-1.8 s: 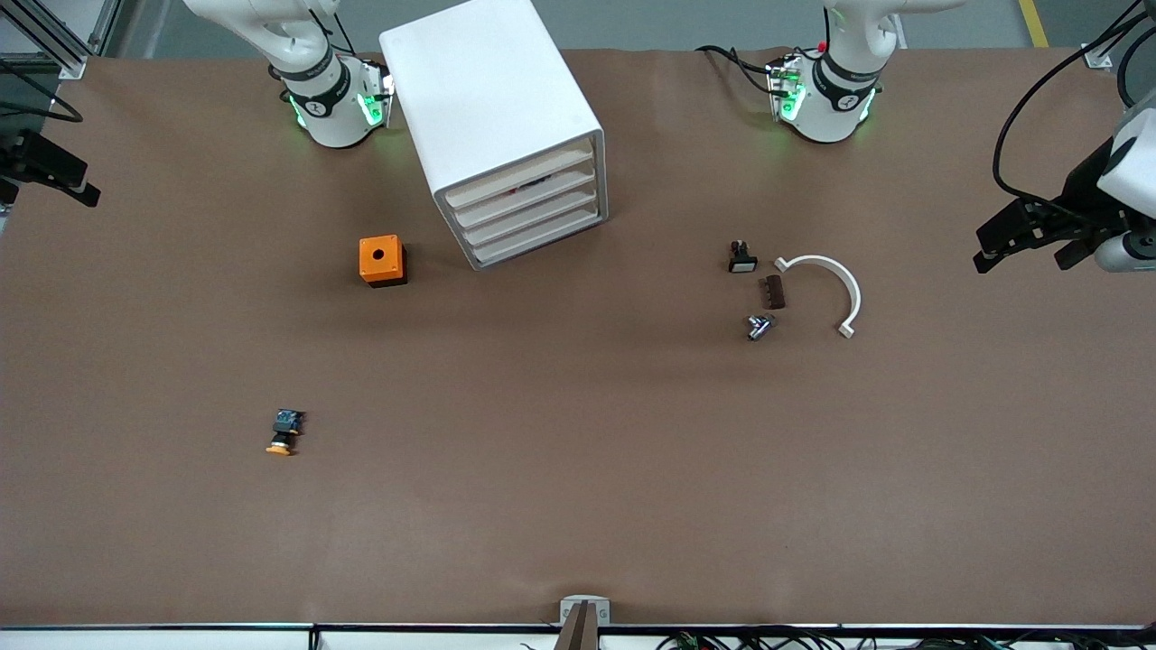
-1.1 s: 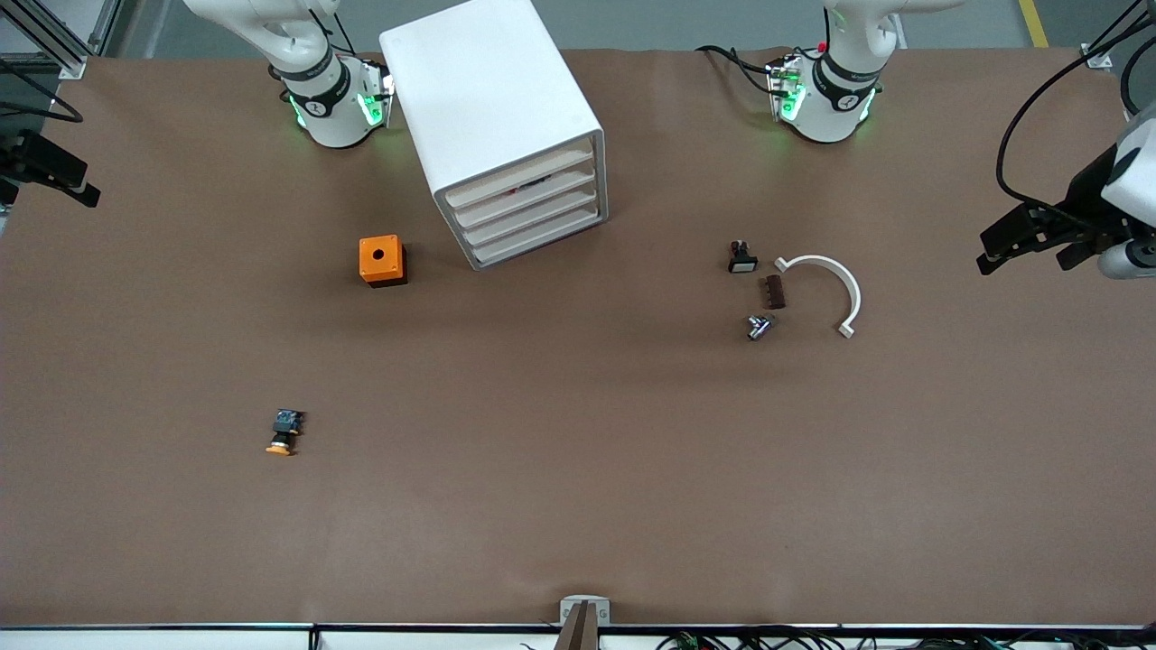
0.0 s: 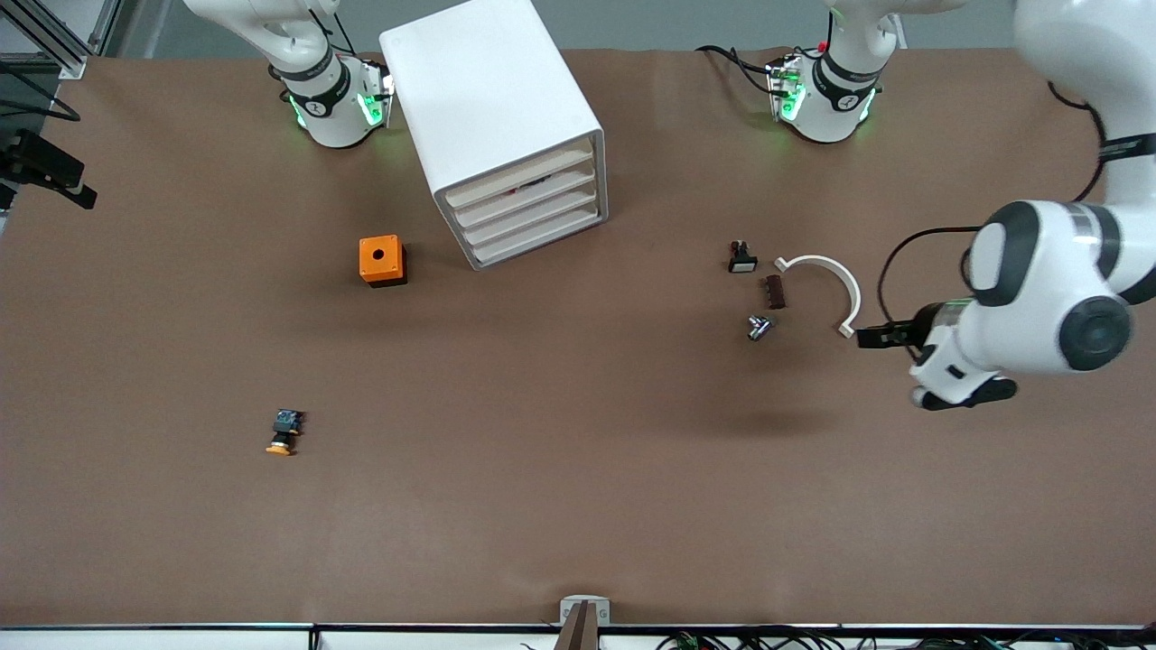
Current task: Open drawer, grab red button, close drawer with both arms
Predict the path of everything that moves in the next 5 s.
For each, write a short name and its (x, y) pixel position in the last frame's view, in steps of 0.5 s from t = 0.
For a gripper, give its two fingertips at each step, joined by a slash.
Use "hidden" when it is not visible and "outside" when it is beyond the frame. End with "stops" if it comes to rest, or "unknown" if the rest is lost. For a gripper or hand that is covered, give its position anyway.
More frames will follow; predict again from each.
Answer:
white drawer: (513, 164) (513, 164) (513, 164) (513, 164) (513, 164) (513, 164) (513, 164) (513, 164) (515, 168) (520, 183) (533, 213)
red push button: hidden hidden hidden hidden hidden hidden hidden hidden (531, 182) (536, 196) (551, 230)
robot's left gripper: (859, 335)/(913, 325) (737, 316)/(784, 289) (661, 305)/(684, 257) (614, 269)/(620, 225) (592, 239)/(591, 204) (580, 199)/(579, 176) (568, 181)/(567, 163) (563, 171)/(563, 164) (565, 174)/(565, 171) (574, 193)/(573, 190) (593, 237)/(593, 234)
robot's right gripper: (15, 204)/(93, 203) (12, 204)/(90, 204) (15, 204)/(92, 205) (16, 204)/(93, 205) (16, 204)/(93, 205) (19, 209)/(96, 211) (59, 249)/(130, 251) (77, 282)/(145, 286) (102, 278)/(168, 291) (203, 259)/(259, 287) (359, 244)/(405, 281)

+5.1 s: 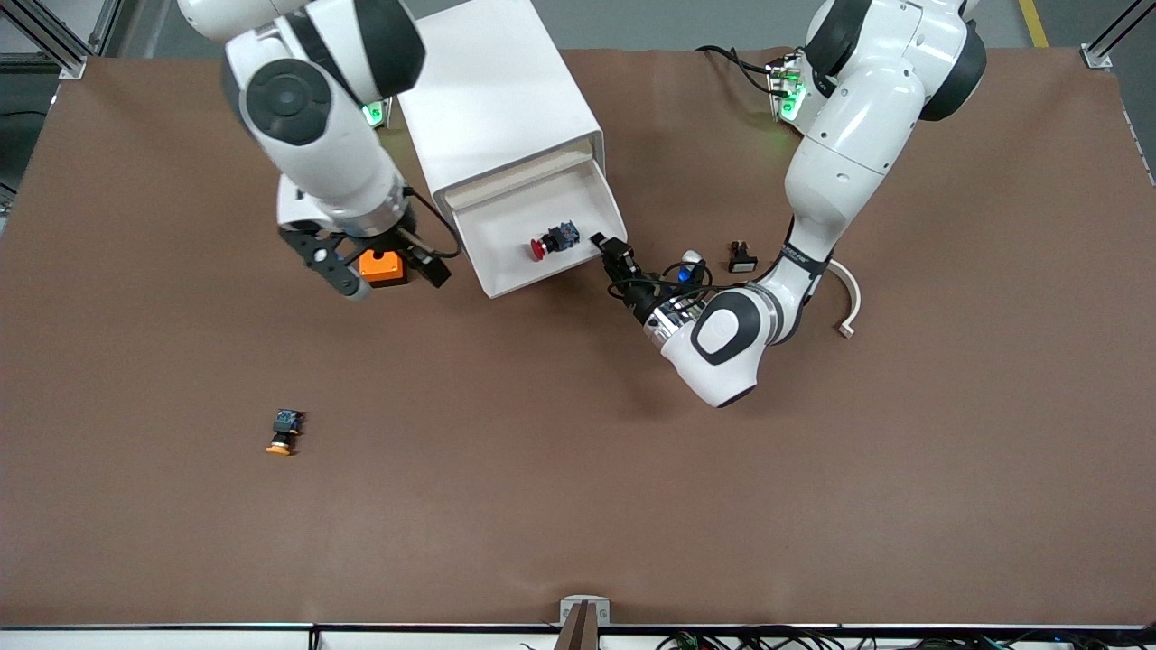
red push button: (555, 240) (555, 240) (555, 240) (555, 240) (555, 240) (555, 240) (555, 240) (487, 280) (384, 340) (332, 388) (333, 414)
robot's left gripper: (593, 237)/(592, 234) (589, 255)/(589, 242) (586, 288)/(602, 247) (596, 323)/(625, 280) (602, 359)/(634, 320) (602, 364)/(635, 326) (599, 363)/(631, 325) (599, 363)/(632, 325) (600, 364)/(635, 328) (571, 353)/(613, 324) (556, 332)/(599, 305)
robot's right gripper: (395, 239)/(438, 277) (492, 245)/(527, 284) (526, 238)/(558, 276) (545, 224)/(575, 261) (545, 226)/(573, 261) (554, 233)/(568, 250) (556, 231)/(570, 249) (498, 261)/(517, 276) (380, 323)/(404, 333) (324, 375)/(348, 381) (328, 403)/(350, 408)

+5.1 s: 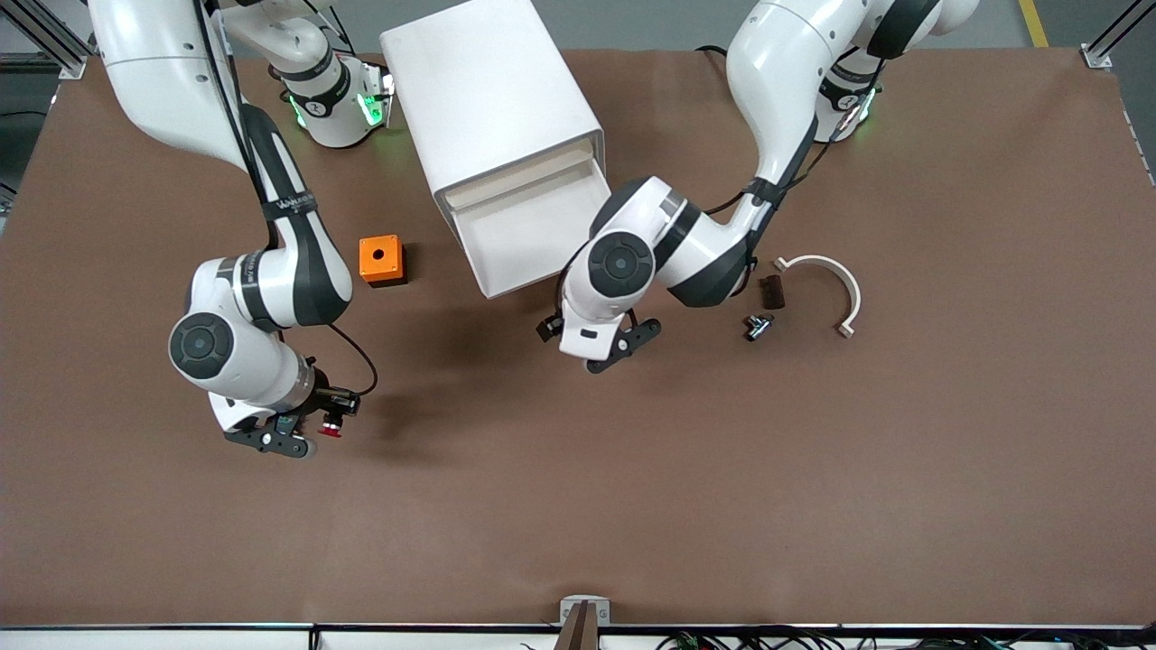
white drawer: (536, 222) (531, 209) (521, 185) (514, 166) stops
robot's left gripper: (553, 328)/(596, 301) (528, 292)/(571, 268) (505, 253)/(548, 231) (492, 228)/(535, 208) (493, 232)/(536, 211) (519, 282)/(563, 254) (656, 292)/(708, 259) (832, 261)/(888, 236) (933, 234)/(988, 221) (951, 287)/(1010, 275) (938, 305)/(1004, 295)
robot's right gripper: (329, 404)/(351, 410) (325, 417)/(346, 421) (325, 420)/(346, 425) (330, 423)/(350, 428) (331, 424)/(354, 429) (314, 425)/(359, 434) (299, 423)/(346, 431) (258, 396)/(311, 401) (201, 346)/(259, 351) (150, 300)/(214, 303) (120, 285)/(189, 288)

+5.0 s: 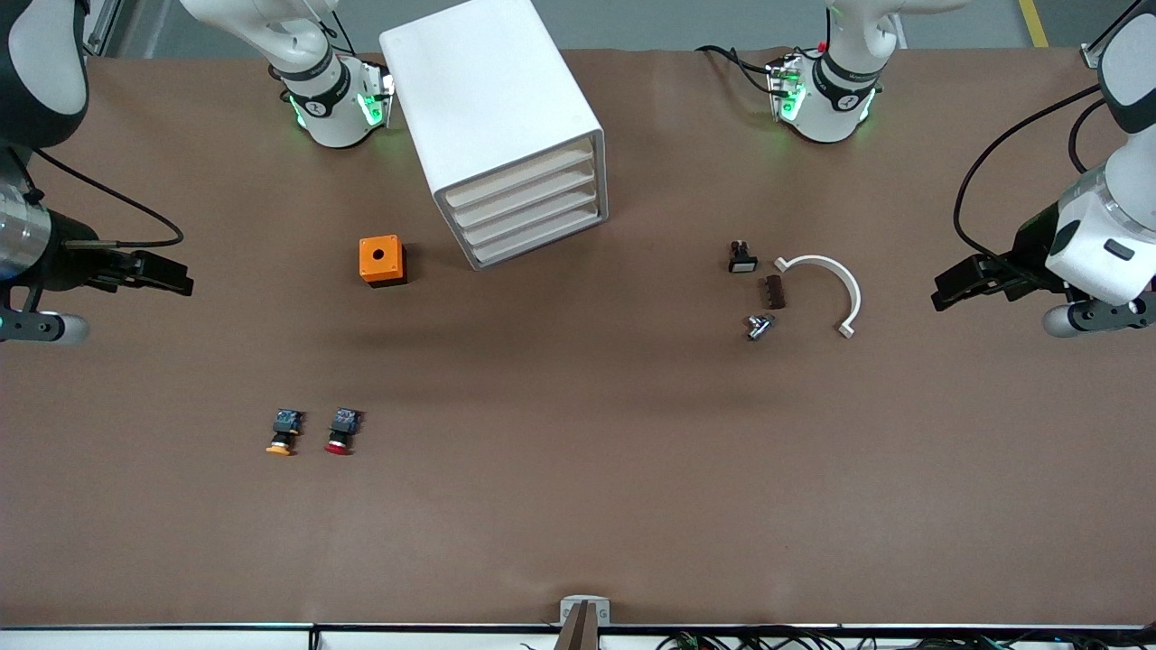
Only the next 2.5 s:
robot's left gripper: (938, 305)/(1004, 295) (949, 307)/(1015, 297) (997, 291)/(1065, 278) (985, 268)/(1052, 256) (977, 268)/(1044, 257) (976, 253)/(1045, 243)
robot's right gripper: (120, 285)/(189, 288) (110, 285)/(179, 289) (97, 262)/(166, 273) (62, 220)/(135, 230) (54, 192)/(125, 197) (40, 176)/(115, 179)

